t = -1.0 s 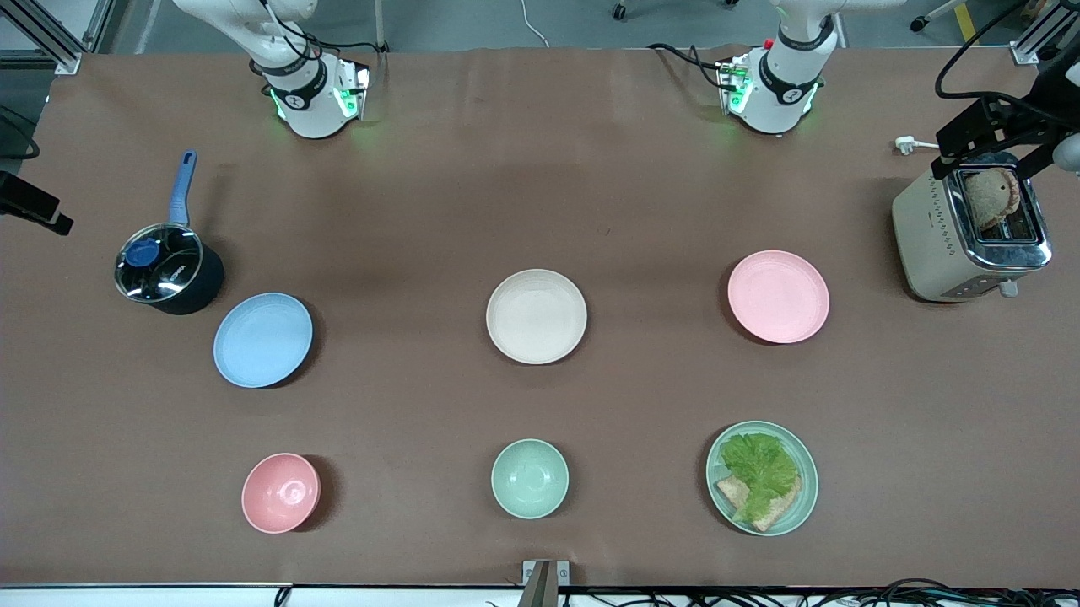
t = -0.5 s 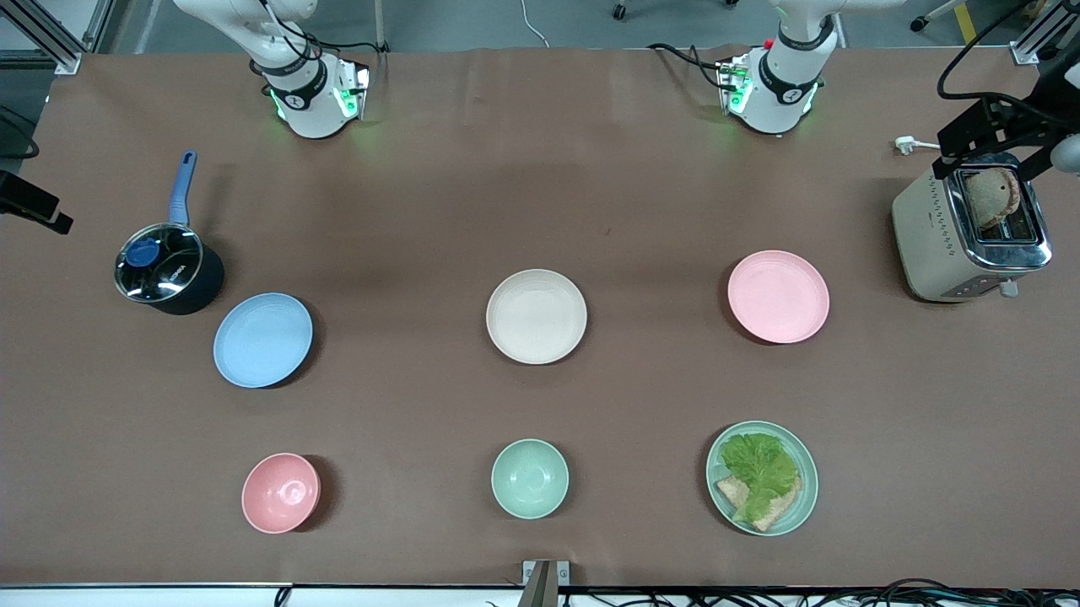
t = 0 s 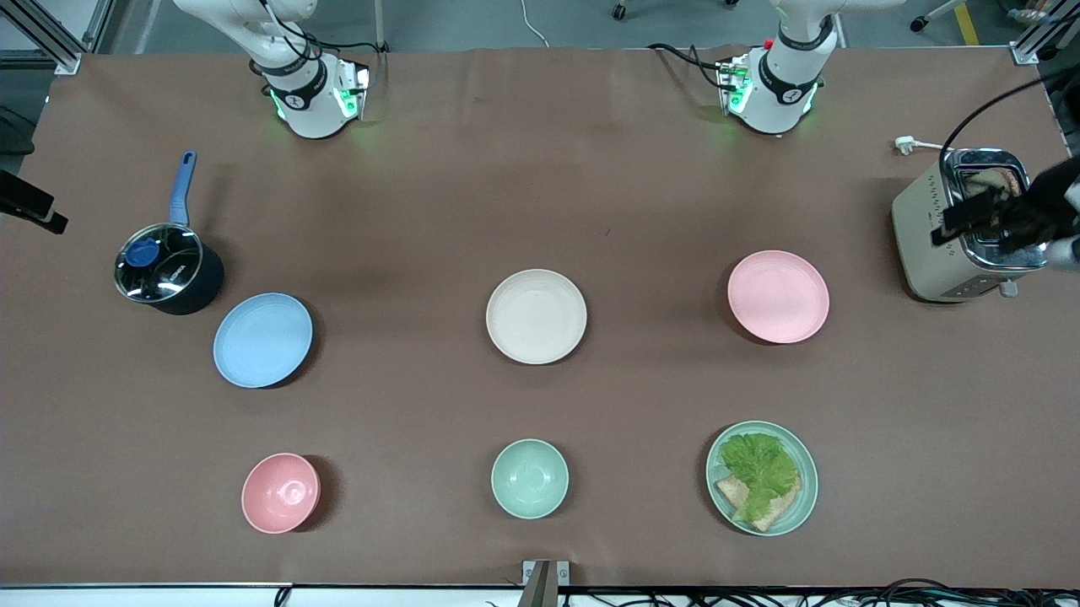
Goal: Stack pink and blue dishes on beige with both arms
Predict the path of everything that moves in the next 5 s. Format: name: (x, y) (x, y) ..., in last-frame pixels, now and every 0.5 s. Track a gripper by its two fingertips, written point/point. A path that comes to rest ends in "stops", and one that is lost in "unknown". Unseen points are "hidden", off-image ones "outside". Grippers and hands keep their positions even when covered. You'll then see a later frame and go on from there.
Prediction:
pink plate: (778, 297) (778, 297) (778, 297) (751, 296) (698, 293) (646, 291) (589, 298) (549, 307) (541, 311) stops
blue plate: (263, 339) (263, 339) (263, 339) (261, 340) (258, 342) (254, 345) (242, 345) (268, 342) (365, 337) (445, 334) (494, 326)
robot's left gripper: (935, 241)/(997, 248) (846, 290)/(888, 303) (816, 304)/(850, 311) (815, 304)/(829, 306) (822, 303)/(824, 303) (723, 293)/(724, 293) (625, 291)/(626, 291) (588, 303)/(590, 303) (579, 315)/(610, 313) (697, 330)/(751, 328) (861, 297)/(927, 301)
robot's right gripper: outside/(62, 228) (20, 294)/(71, 295) (132, 343)/(164, 341) (180, 346)/(208, 341) (214, 344)/(229, 341) (221, 344)/(223, 344) (172, 345)/(173, 345) (199, 323)/(201, 323) (317, 321)/(319, 321) (391, 324)/(393, 324) (468, 307)/(470, 307)

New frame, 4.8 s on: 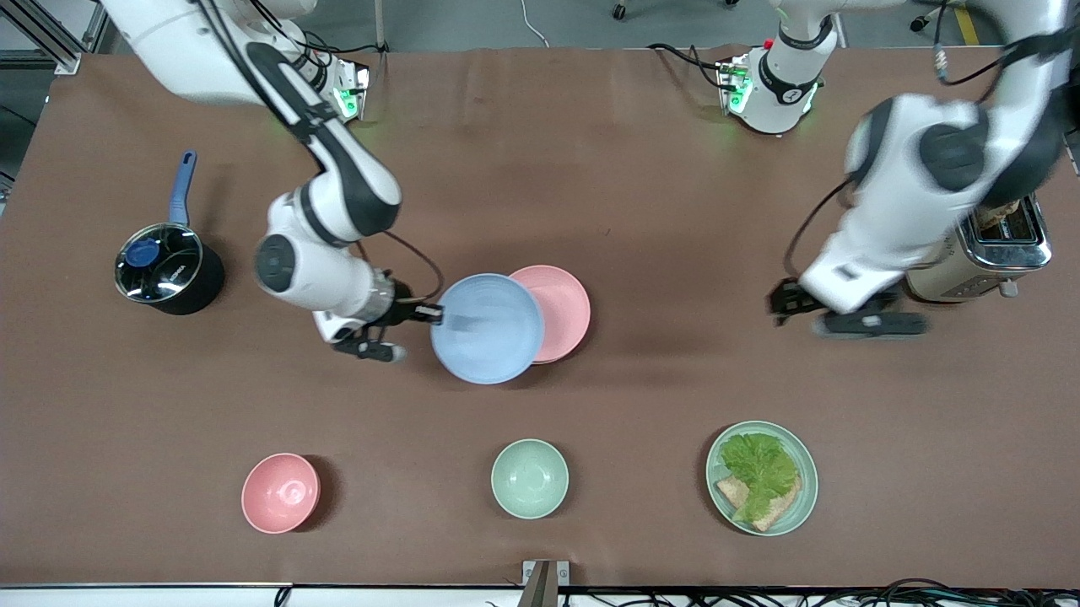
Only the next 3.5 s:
blue plate: (486, 329) (503, 323) (521, 317) (537, 312) stops
robot's left gripper: (777, 323)/(836, 324) (936, 257)/(1010, 260) (1021, 190)/outside (1015, 186)/outside (998, 191)/outside (985, 188)/(1066, 188) (966, 187)/(1045, 188) (959, 187)/(1038, 189)
robot's right gripper: (436, 319)/(437, 319) (479, 303)/(480, 304) (485, 296)/(491, 297) (437, 291)/(473, 297) (216, 269)/(274, 285) (1, 239)/(71, 253) outside/(50, 232) outside/(54, 230)

